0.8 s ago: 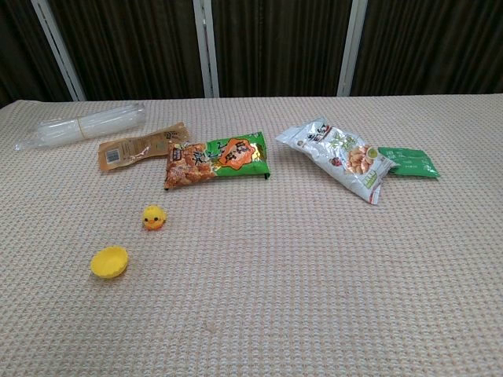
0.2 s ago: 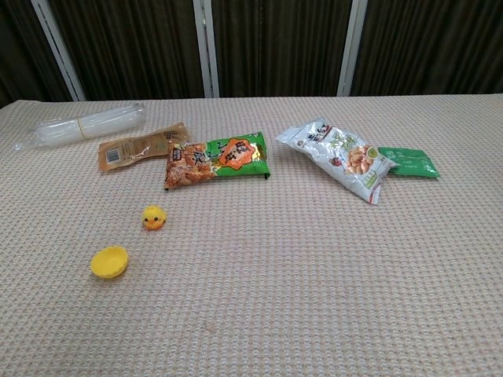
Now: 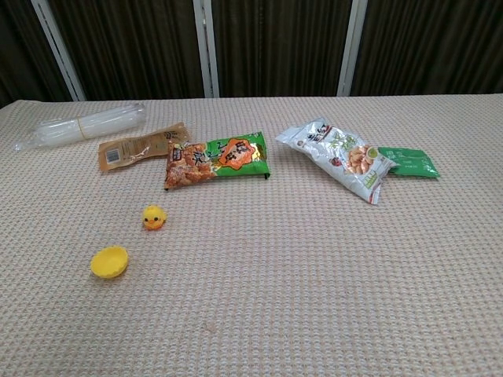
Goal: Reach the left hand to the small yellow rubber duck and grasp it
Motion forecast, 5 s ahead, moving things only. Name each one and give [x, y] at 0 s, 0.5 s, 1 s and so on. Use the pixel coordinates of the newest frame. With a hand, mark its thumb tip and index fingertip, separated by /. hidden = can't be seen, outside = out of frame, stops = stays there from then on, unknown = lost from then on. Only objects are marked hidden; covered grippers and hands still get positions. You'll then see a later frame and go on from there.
small yellow rubber duck: [154, 218] [154, 218] [154, 218] [154, 218] [154, 218] [154, 216] [133, 210] [100, 228] [98, 250] [108, 255] [113, 257]
left robot hand: outside outside outside [124, 216]/[138, 186] [146, 229]/[156, 204] [150, 224]/[158, 205] [127, 220]/[140, 199] [91, 238]/[107, 216] [89, 259]/[104, 238] [97, 267]/[117, 241] [63, 255]/[96, 197]

